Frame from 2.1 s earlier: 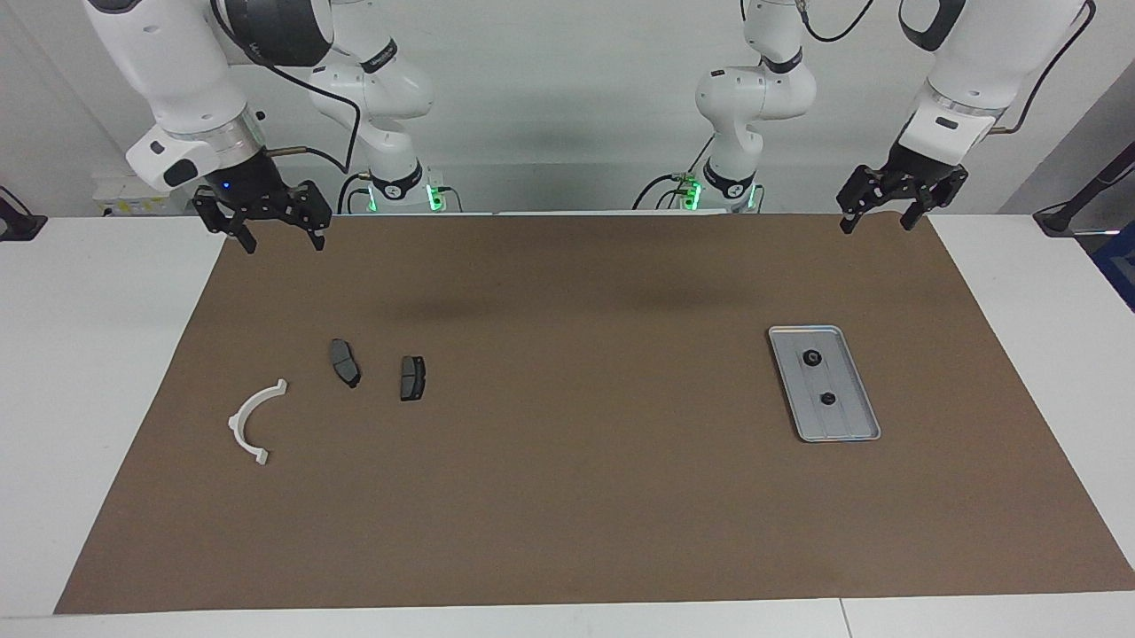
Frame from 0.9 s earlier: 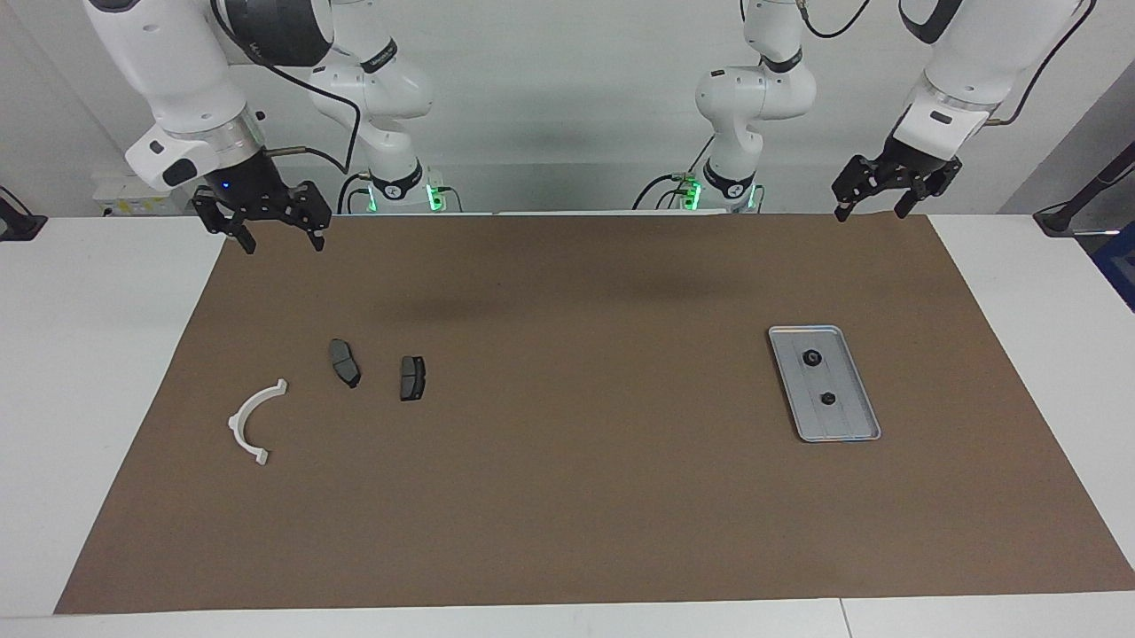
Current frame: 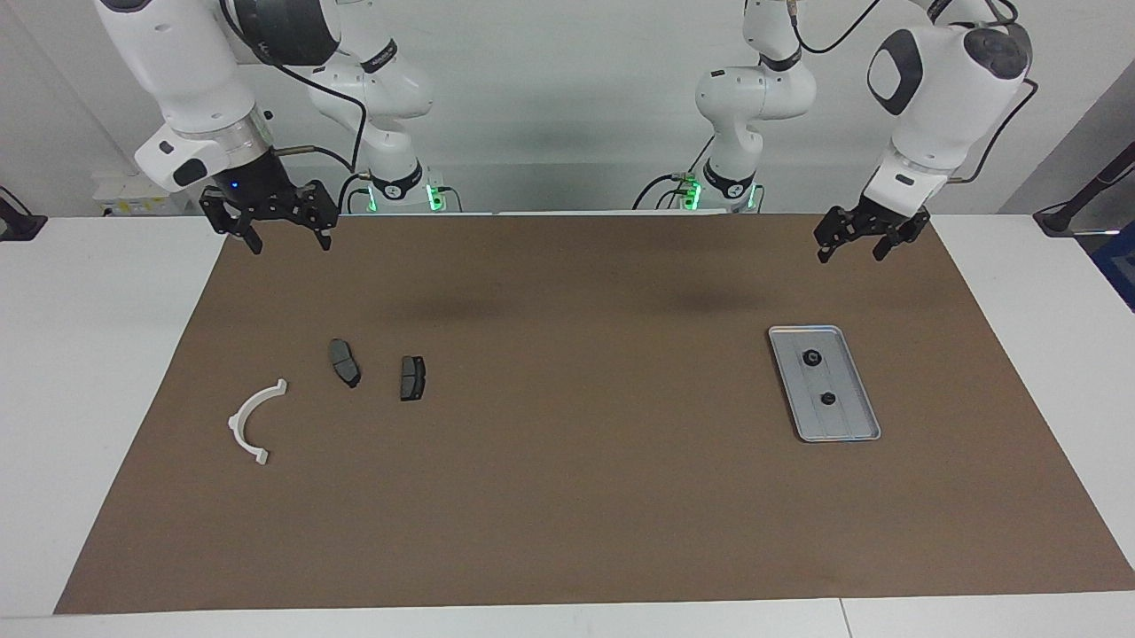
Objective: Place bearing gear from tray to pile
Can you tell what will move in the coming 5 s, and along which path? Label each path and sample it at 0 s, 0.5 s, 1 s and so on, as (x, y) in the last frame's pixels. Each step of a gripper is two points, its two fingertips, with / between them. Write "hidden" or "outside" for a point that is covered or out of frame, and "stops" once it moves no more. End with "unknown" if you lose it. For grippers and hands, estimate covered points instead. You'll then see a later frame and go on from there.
larger black bearing gear: (812, 358) (812, 358) (812, 358) (812, 358) (812, 358) (812, 358) (812, 358) (816, 359) (827, 361) (734, 345) (631, 326)
robot's left gripper: (825, 262)/(875, 259) (809, 317)/(852, 314) (799, 351)/(841, 349) (794, 361)/(835, 359) (793, 360)/(834, 358) (789, 357)/(829, 354) (788, 355)/(828, 353) (802, 361)/(819, 360) (819, 364)/(836, 363) (759, 347)/(777, 344) (619, 326)/(637, 323)

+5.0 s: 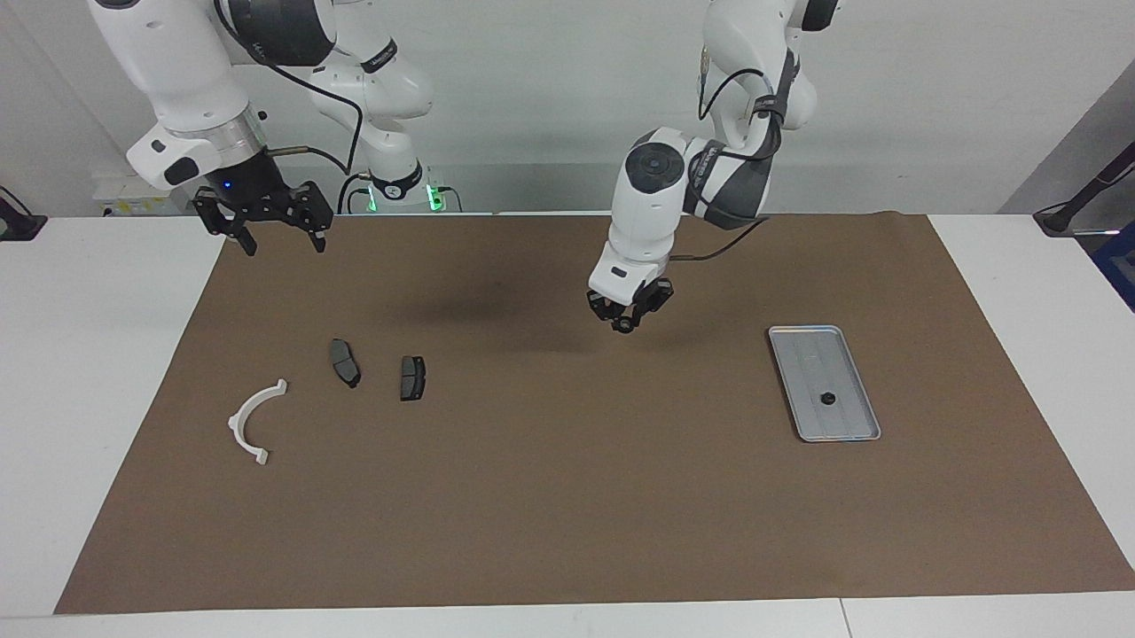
larger black bearing gear: (622, 324) (604, 347) (598, 367) stops
robot's left gripper: (613, 330)/(631, 326) (590, 373)/(606, 369) (589, 371)/(605, 368) (586, 373)/(615, 367) (640, 381)/(688, 369) (840, 381)/(893, 374) (831, 394)/(880, 390) (821, 399)/(869, 397) (812, 398)/(858, 395) (809, 401)/(854, 399) (821, 405)/(837, 404)
robot's right gripper: (255, 251)/(319, 248) (258, 251)/(322, 248) (260, 251)/(324, 248) (260, 252)/(324, 248) (261, 254)/(325, 250) (316, 254)/(376, 253) (404, 265)/(459, 272) (501, 294)/(548, 307) (549, 312)/(593, 328) (578, 337)/(621, 355) (577, 350)/(619, 368)

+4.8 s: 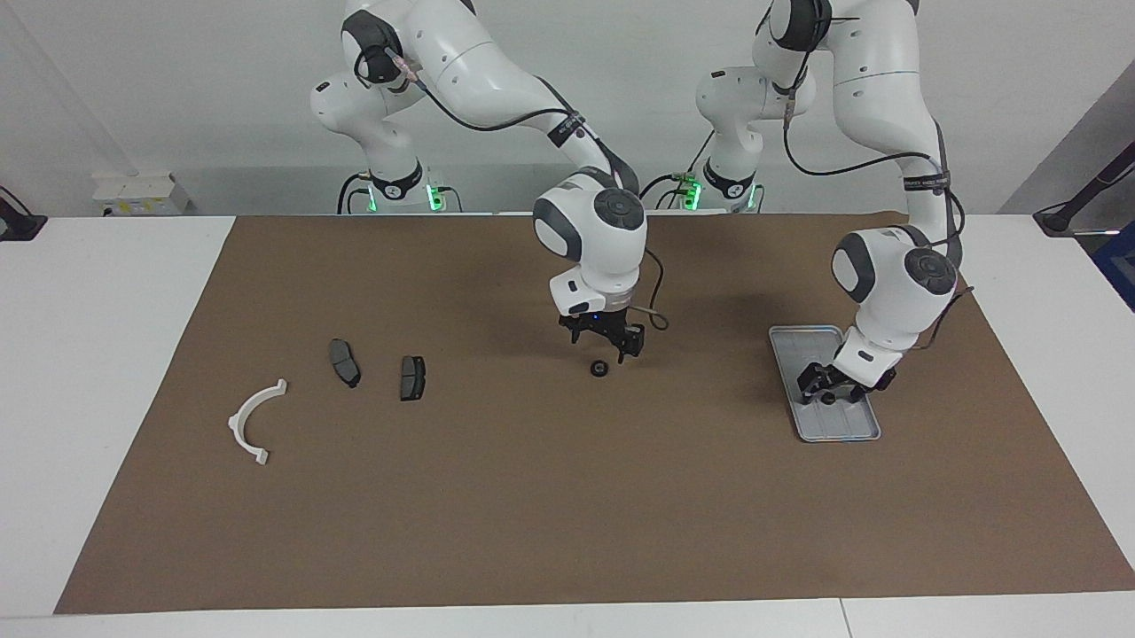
larger black bearing gear: (599, 369) (599, 369) (599, 369) (599, 369) (601, 369) (589, 374) (500, 368) (391, 371) (338, 400) (327, 415) (324, 426)
smaller black bearing gear: (828, 399) (827, 401) (849, 408) (840, 419) (815, 434) (799, 436) (748, 417) (671, 383) (620, 360) (615, 373) (614, 378)
robot's left gripper: (814, 404)/(848, 402) (824, 405)/(836, 404) (853, 413)/(863, 410) (844, 423)/(852, 418) (812, 443)/(817, 437) (812, 442)/(818, 436) (747, 427)/(756, 422) (664, 383)/(674, 378) (616, 360)/(627, 355) (616, 375)/(627, 370) (615, 384)/(626, 379)
robot's right gripper: (577, 346)/(619, 364) (577, 357)/(619, 375) (580, 362)/(621, 379) (583, 366)/(619, 380) (593, 370)/(612, 378) (589, 372)/(606, 379) (492, 376)/(512, 380) (372, 376)/(395, 375) (328, 403)/(351, 400) (316, 420)/(337, 418) (314, 437)/(334, 435)

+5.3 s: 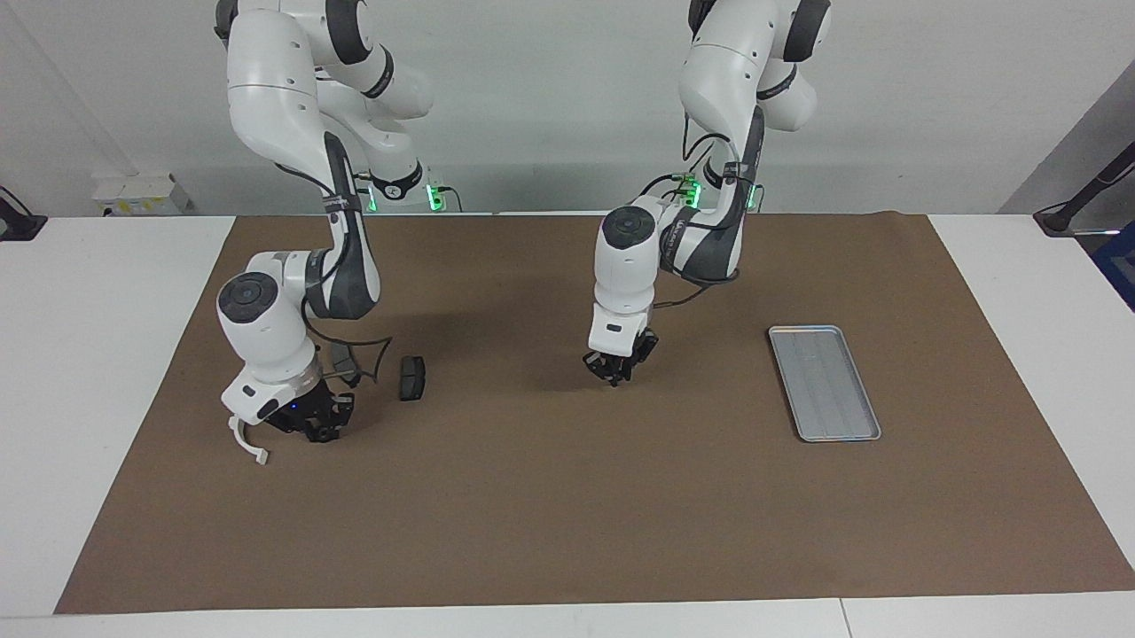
smaller black bearing gear: (614, 381) (608, 382) (594, 385) stops
robot's left gripper: (613, 385)/(624, 380) (608, 387)/(619, 382) (597, 386)/(608, 381) (584, 394)/(596, 389) (574, 398)/(605, 386) (601, 418)/(646, 401) (787, 416)/(838, 397) (885, 399)/(939, 390) (883, 367)/(940, 360) (878, 288)/(934, 282) (875, 257)/(932, 253)
robot's right gripper: (314, 438)/(334, 435) (305, 438)/(352, 431) (311, 429)/(366, 419) (312, 392)/(371, 382) (329, 374)/(389, 365) (358, 366)/(416, 362) (421, 347)/(477, 349) (475, 331)/(528, 339) (521, 335)/(572, 346) (567, 356)/(614, 367) (580, 370)/(624, 380)

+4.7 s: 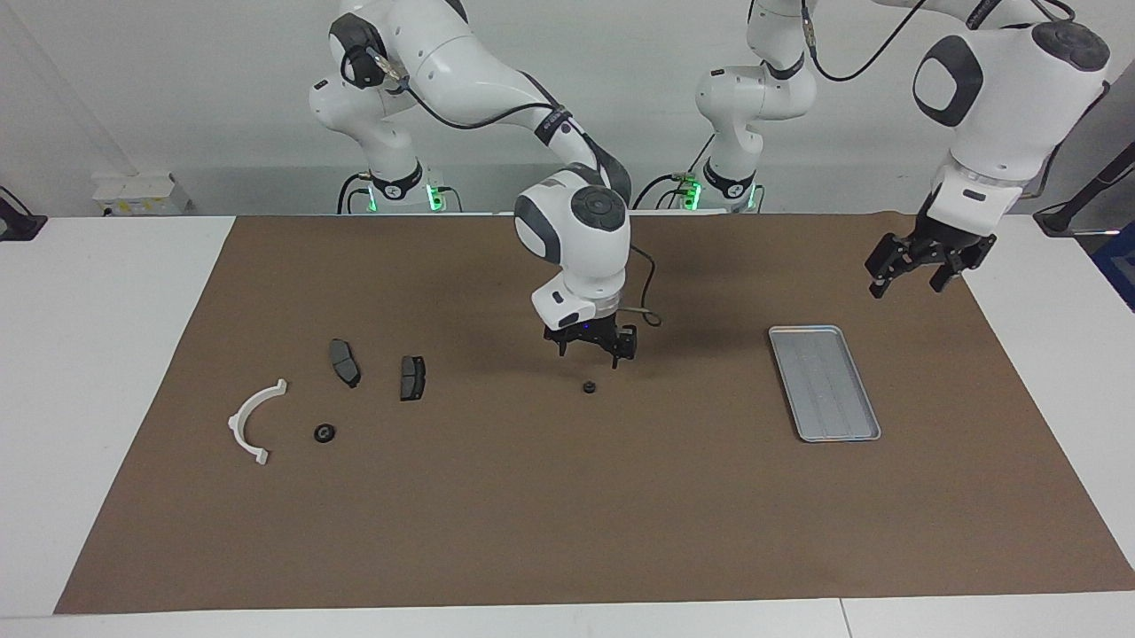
smaller black bearing gear: (589, 386) (589, 386) (589, 386) (589, 386) (588, 386) (581, 386) (550, 382) (489, 377) (410, 400) (378, 425) (381, 445)
robot's right gripper: (573, 366)/(620, 377) (577, 373)/(620, 383) (567, 377)/(609, 389) (568, 379)/(605, 389) (580, 384)/(593, 387) (578, 385)/(589, 388) (555, 382)/(567, 385) (477, 369)/(490, 371) (394, 394)/(409, 393) (369, 426)/(383, 424) (373, 444)/(387, 442)

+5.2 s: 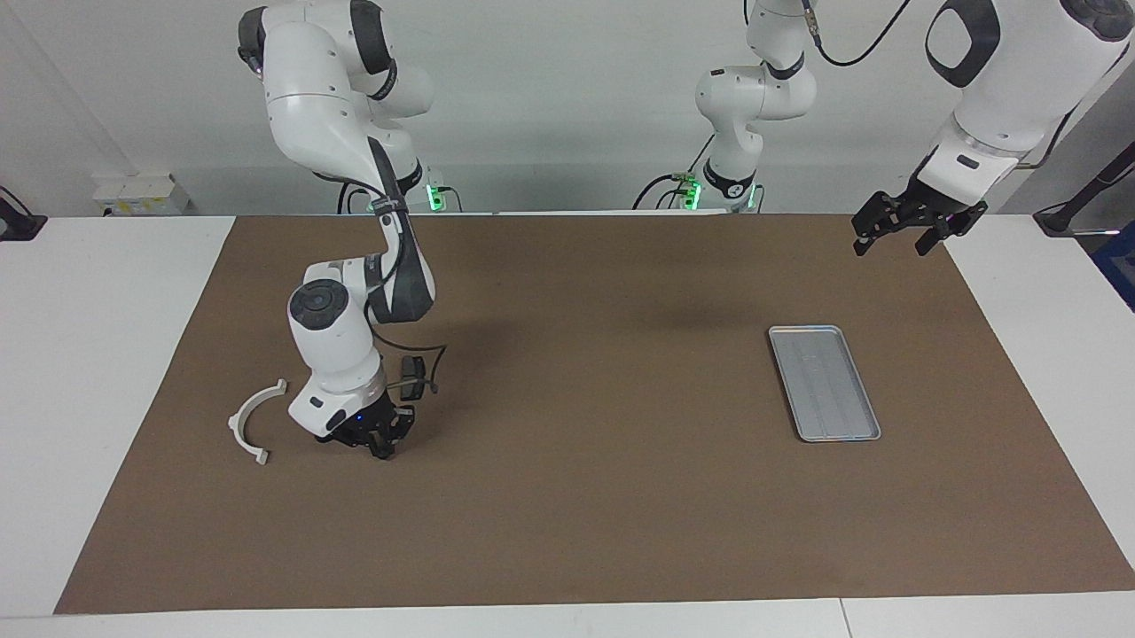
robot's right gripper: (377, 452)/(390, 450) (379, 455)/(392, 453) (377, 455)/(394, 452) (361, 454)/(411, 446) (358, 454)/(411, 445) (349, 454)/(403, 445) (325, 451)/(382, 444) (300, 386)/(361, 381) (278, 269)/(344, 266) (285, 216)/(350, 212) (285, 229)/(349, 225)

